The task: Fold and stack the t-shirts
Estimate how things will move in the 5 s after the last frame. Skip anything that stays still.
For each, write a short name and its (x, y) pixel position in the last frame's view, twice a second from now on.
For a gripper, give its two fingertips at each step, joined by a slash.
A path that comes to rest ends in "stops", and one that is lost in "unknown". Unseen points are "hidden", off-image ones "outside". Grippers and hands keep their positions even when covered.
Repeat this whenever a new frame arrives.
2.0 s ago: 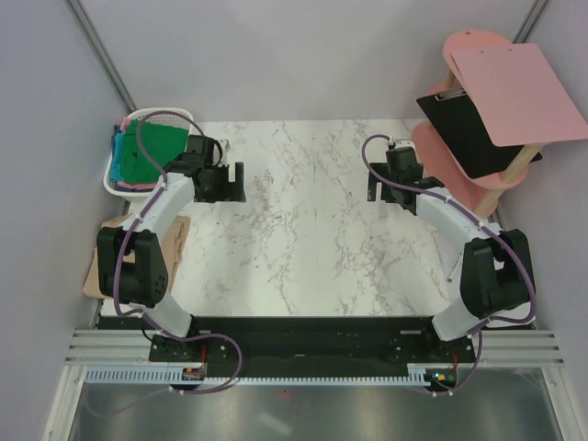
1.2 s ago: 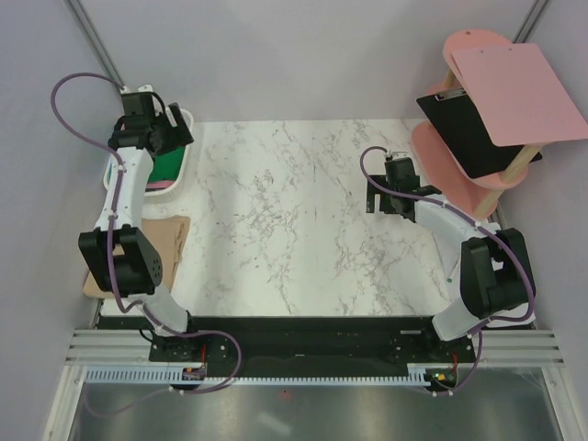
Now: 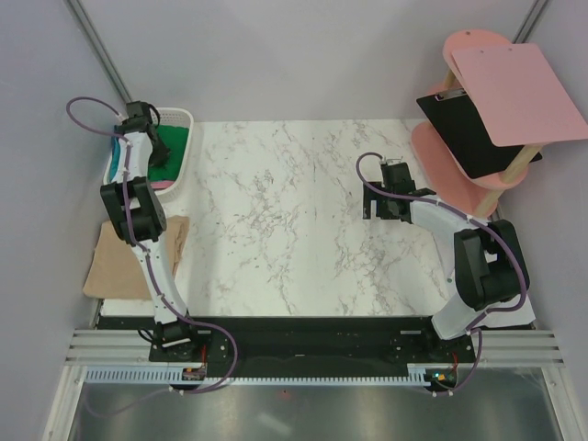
green t-shirt: (154, 152) (159, 151) (196, 148) (310, 210) (283, 251) (282, 253) (282, 253) (281, 251) (286, 227) (321, 190) (279, 231)
robot's left gripper: (162, 164)/(163, 163) (160, 144)/(160, 144) (224, 112)/(224, 112) (295, 175)/(295, 175) (271, 272)/(275, 272) (252, 244)/(282, 244) (234, 232)/(261, 227) (252, 234)/(252, 234) (264, 173)/(264, 173) (375, 123)/(375, 123) (238, 129)/(238, 129)
robot's right gripper: (367, 214)/(396, 213) (368, 219)/(396, 219) (370, 210)/(398, 210) (380, 202)/(411, 203) (378, 208)/(408, 210) (373, 215)/(402, 217) (370, 218)/(399, 220) (370, 222)/(399, 223) (373, 222)/(402, 224) (399, 203)/(429, 212) (411, 200)/(441, 211)

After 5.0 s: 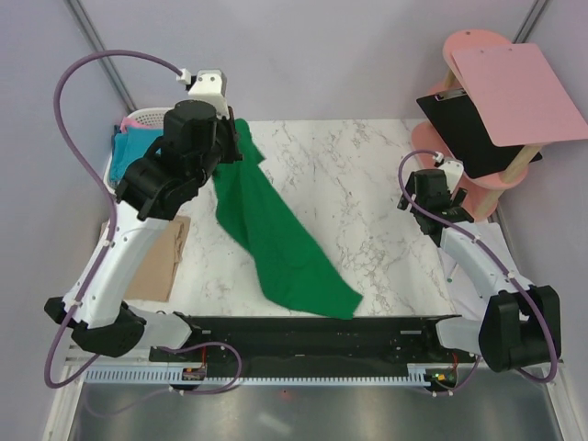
green t-shirt: (275, 235) (269, 234) (356, 195) (292, 260) (278, 260) (278, 260) (278, 260) (280, 260) (286, 250) (291, 247) (294, 245)
robot's left gripper: (236, 134)/(236, 134) (264, 125)/(264, 125) (325, 120)/(325, 120) (225, 213)/(225, 213) (178, 219)/(209, 206) (245, 232)/(274, 231) (255, 252)/(277, 253) (254, 250)/(254, 250) (223, 229)/(223, 229) (224, 237)/(224, 237) (222, 248)/(249, 244)
robot's right gripper: (410, 201)/(441, 211) (409, 199)/(439, 210) (432, 180)/(461, 195) (398, 204)/(427, 214) (353, 232)/(380, 234) (331, 256)/(354, 256) (331, 254)/(354, 254) (341, 252)/(341, 252) (349, 242)/(349, 242) (370, 210)/(370, 210) (364, 228)/(385, 227)

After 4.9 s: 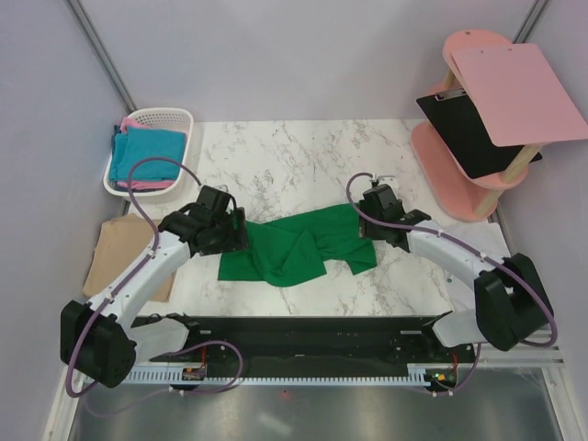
green t-shirt: (294, 245) (294, 245) (294, 245) (288, 240) (272, 230) (268, 227) (267, 226) (266, 227) (266, 231) (266, 229) (262, 218)
robot's left gripper: (221, 249)/(248, 245) (267, 232)/(291, 235) (300, 235)/(309, 237) (283, 206)/(283, 206) (222, 164)/(222, 164) (223, 169)/(223, 169) (217, 171)/(217, 171) (207, 175)/(207, 175) (211, 186)/(211, 186) (211, 187)/(211, 187) (202, 171)/(202, 171)
robot's right gripper: (364, 230)/(385, 230) (357, 220)/(377, 220) (358, 225)/(378, 226) (361, 227)/(381, 227) (350, 228)/(368, 227) (315, 212)/(331, 210) (329, 205)/(329, 205) (368, 187)/(370, 187) (318, 205)/(338, 202) (321, 213)/(331, 211) (335, 185)/(335, 185)

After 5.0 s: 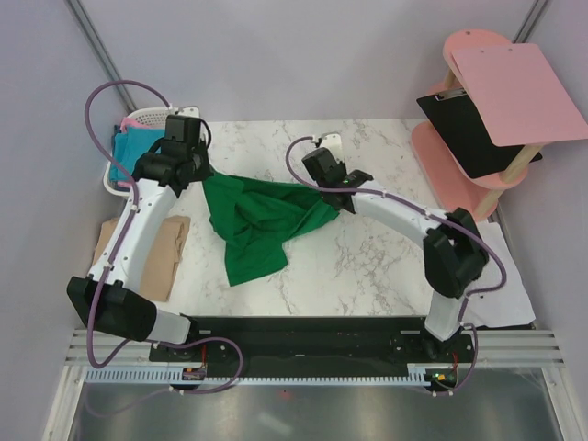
green t-shirt: (262, 217) (298, 234) (305, 240) (306, 241) (306, 241) (308, 240) (322, 238) (324, 239) (324, 240) (324, 239) (313, 216)
robot's left gripper: (202, 171)/(202, 171) (202, 195)/(202, 195) (202, 202)/(202, 202) (204, 209)/(204, 209) (206, 208)/(206, 208) (206, 208)/(206, 208) (215, 228)/(219, 228) (223, 234)/(236, 232) (233, 229)/(249, 227) (233, 239)/(241, 238) (225, 205)/(225, 205)
robot's right gripper: (337, 183)/(337, 183) (380, 244)/(387, 246) (350, 226)/(380, 231) (343, 212)/(357, 217) (334, 215)/(342, 219) (338, 215)/(338, 215) (379, 170)/(379, 170) (389, 187)/(389, 187) (386, 189)/(386, 189) (381, 184)/(381, 184) (384, 163)/(384, 163)

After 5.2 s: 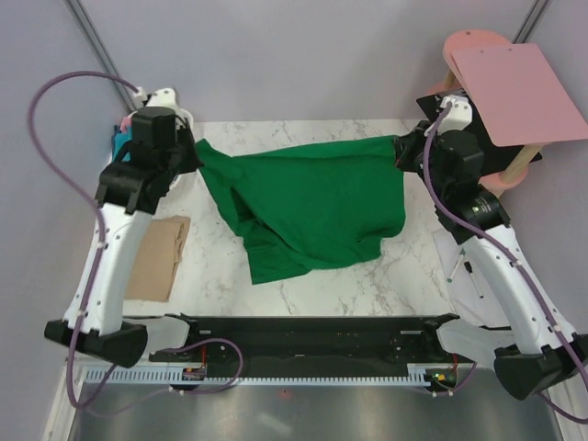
green t-shirt: (306, 202) (284, 201) (292, 234) (298, 255) (298, 253) (299, 252) (300, 252) (300, 252) (298, 251) (296, 230) (296, 234)
robot's left gripper: (195, 152)/(195, 152) (139, 163)/(139, 163) (141, 124)/(141, 124) (246, 157)/(246, 157) (241, 151)/(267, 153) (259, 190)/(277, 194) (257, 189)/(273, 192) (261, 189)/(265, 189) (245, 176)/(245, 176) (234, 131)/(234, 131) (220, 174)/(220, 174)
robot's right gripper: (396, 139)/(396, 139) (459, 165)/(459, 165) (467, 170)/(467, 170) (387, 185)/(387, 185) (381, 171)/(381, 171) (382, 172)/(382, 172) (378, 170)/(378, 170) (377, 172)/(377, 172) (380, 171)/(380, 171) (386, 165)/(386, 165) (391, 169)/(391, 169)

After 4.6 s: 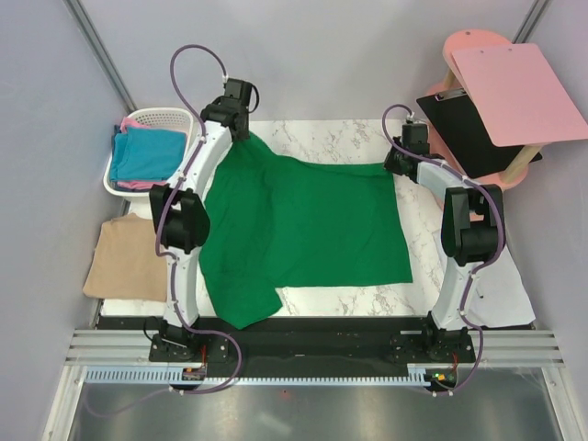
green t-shirt: (296, 226) (296, 235) (294, 246) (294, 247) (294, 247) (294, 247) (293, 242) (296, 227) stops
robot's left gripper: (235, 138)/(235, 138) (217, 175)/(217, 175) (205, 214)/(205, 214) (184, 234)/(215, 236) (195, 202)/(226, 201) (206, 205)/(230, 203) (220, 198)/(220, 198) (221, 160)/(221, 160) (205, 178)/(232, 176) (215, 203)/(241, 202) (219, 195)/(244, 193)
robot's right gripper: (386, 166)/(386, 166) (393, 169)/(393, 169) (395, 190)/(395, 190) (393, 213)/(393, 213) (386, 216)/(397, 219) (383, 205)/(402, 211) (388, 200)/(388, 200) (387, 172)/(387, 172) (376, 166)/(401, 174) (381, 174)/(408, 182) (378, 187)/(404, 195)

